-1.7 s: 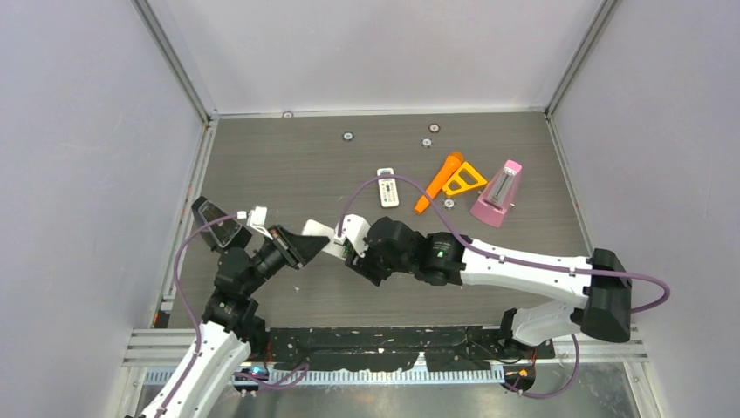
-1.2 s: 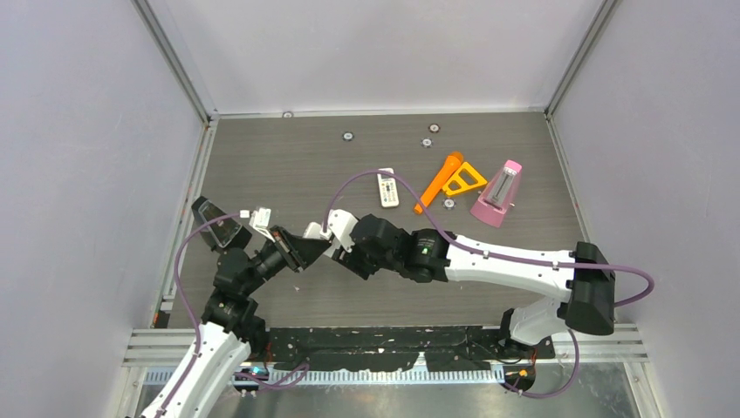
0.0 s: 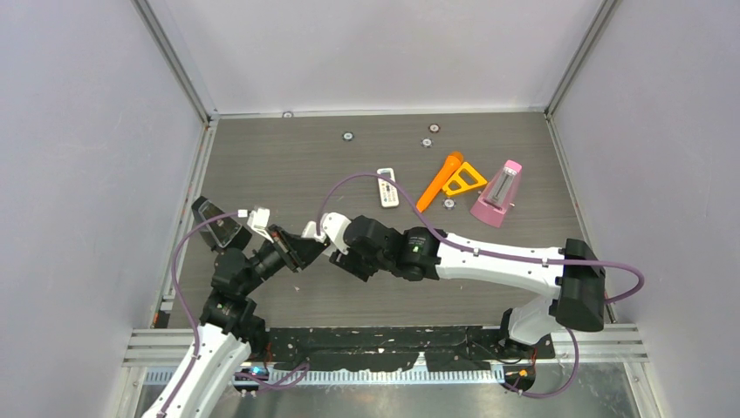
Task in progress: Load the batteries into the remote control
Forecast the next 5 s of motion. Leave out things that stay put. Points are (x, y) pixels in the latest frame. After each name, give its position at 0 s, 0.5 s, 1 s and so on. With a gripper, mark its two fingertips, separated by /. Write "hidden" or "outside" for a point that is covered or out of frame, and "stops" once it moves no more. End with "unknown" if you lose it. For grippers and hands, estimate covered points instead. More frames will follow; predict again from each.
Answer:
robot's right gripper: (351, 264)/(360, 245) (348, 261)/(358, 242) (349, 259)/(359, 241) (347, 262)/(357, 244) (346, 261)/(356, 243) (347, 260)/(356, 242) (348, 259)/(358, 241) (354, 261)/(363, 242) (352, 260)/(363, 239) (354, 259)/(365, 238) (370, 252)/(390, 233)

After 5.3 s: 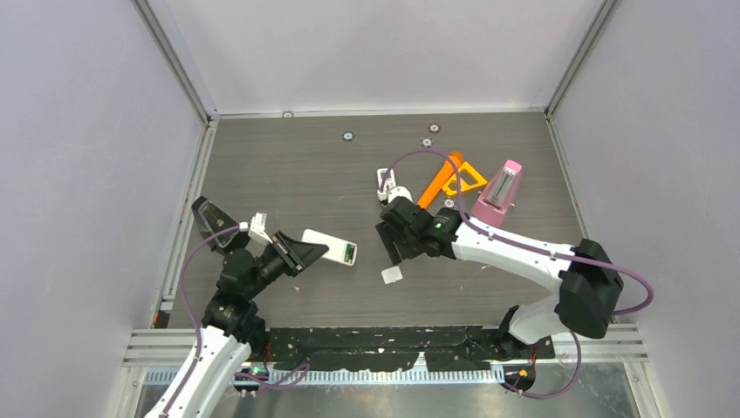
white remote control: (328, 247) (325, 248) (324, 247) (324, 247) (324, 247) (325, 245) (329, 240) (331, 234) (330, 230) stops
small white battery cover: (392, 275) (392, 275) (392, 275) (392, 275) (392, 275) (388, 259) (370, 229) (353, 217) (348, 226) stops
robot's left gripper: (324, 247)/(326, 246) (320, 248)/(322, 247) (319, 248)/(321, 246) (318, 248)/(321, 246) (318, 248)/(321, 247) (318, 248)/(321, 246) (323, 239)/(324, 237) (327, 234)/(326, 231) (325, 229)/(323, 227) stops
robot's right gripper: (394, 254)/(417, 242) (390, 253)/(401, 257) (393, 269)/(400, 274) (387, 267)/(394, 272) (388, 269)/(391, 271) (390, 258)/(391, 259) (374, 228)/(375, 229) (348, 218)/(349, 218) (343, 229)/(344, 229) stops

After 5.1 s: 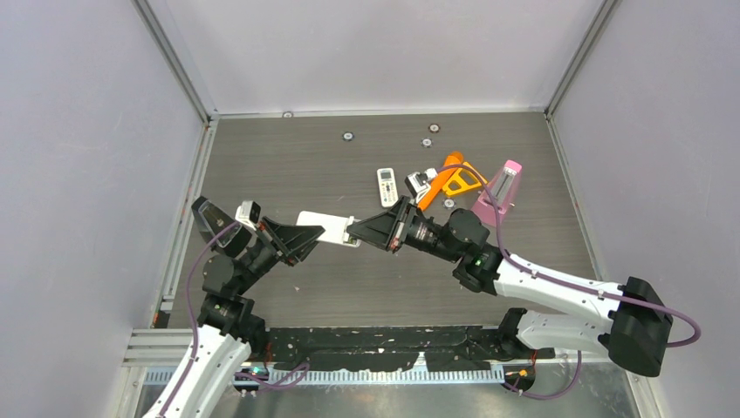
robot's right gripper: (348, 227)/(348, 228) (348, 226)/(348, 226) (347, 225)/(347, 226) (349, 228)/(349, 228) (350, 227)/(350, 228) (355, 230)/(355, 232) (358, 231)/(359, 234) (363, 235)/(366, 239) (362, 234)/(369, 242) (359, 230)/(366, 237) (353, 229)/(356, 231)

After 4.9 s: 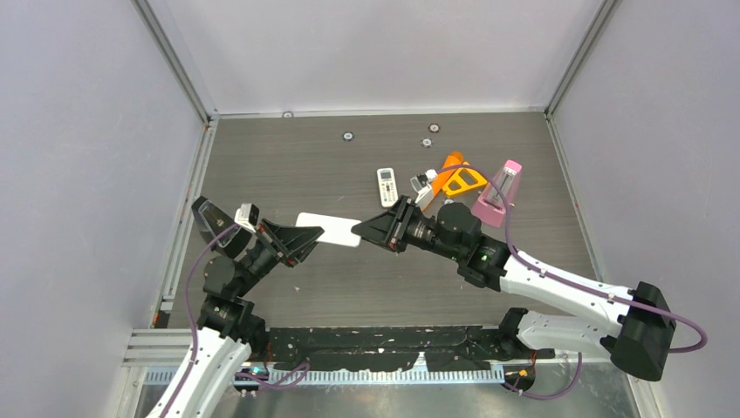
white remote control: (328, 230) (327, 229) (322, 216) (318, 211) (327, 223) (332, 228) (330, 224) (328, 224) (329, 239) (331, 254) (332, 262)
small white battery cover: (353, 233) (352, 232) (346, 218) (343, 212) (352, 228) (357, 236) (356, 231) (353, 232) (352, 251) (351, 269) (350, 279)
robot's left gripper: (323, 229)/(322, 227) (323, 229)/(321, 226) (317, 215)/(315, 213) (316, 214)/(315, 213) (325, 226)/(324, 225) (327, 227)/(325, 226) (326, 224)/(325, 223) (324, 219)/(323, 219) (333, 229)/(334, 230) (332, 251)/(331, 255) (330, 259)/(330, 264)
robot's right gripper: (353, 229)/(356, 232) (353, 229)/(355, 231) (343, 214)/(345, 216) (344, 211)/(347, 214) (363, 228)/(373, 228) (358, 241)/(365, 238) (355, 235)/(357, 235) (351, 228)/(352, 229) (376, 224)/(384, 219) (368, 274)/(370, 247) (355, 280)/(357, 261)

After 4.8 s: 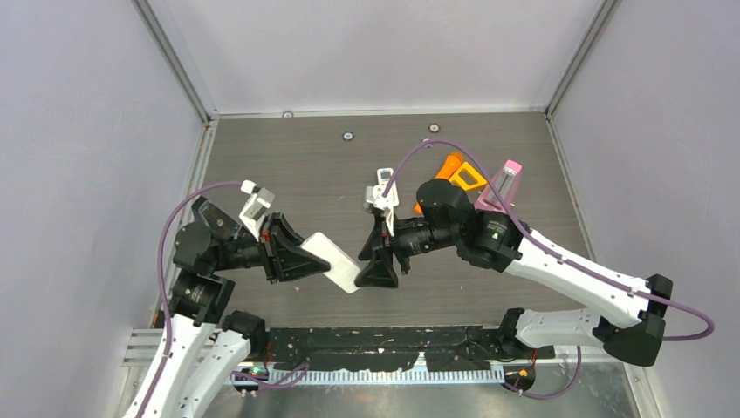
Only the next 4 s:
white remote control: (332, 262) (331, 261) (333, 248) hidden hidden hidden hidden hidden (360, 209)
robot's left gripper: (331, 259)/(330, 263) (330, 259)/(330, 264) (331, 251)/(330, 271) (283, 226)/(311, 230) (261, 237)/(294, 235) (263, 238)/(295, 237) (263, 238)/(296, 237) (258, 240)/(292, 238) (238, 256)/(274, 252)
robot's right gripper: (356, 281)/(359, 257) (351, 278)/(352, 264) (348, 272)/(349, 265) (366, 230)/(372, 226) (369, 209)/(375, 205) (371, 214)/(375, 210) (367, 221)/(375, 213) (358, 235)/(381, 218) (438, 208)/(478, 204)

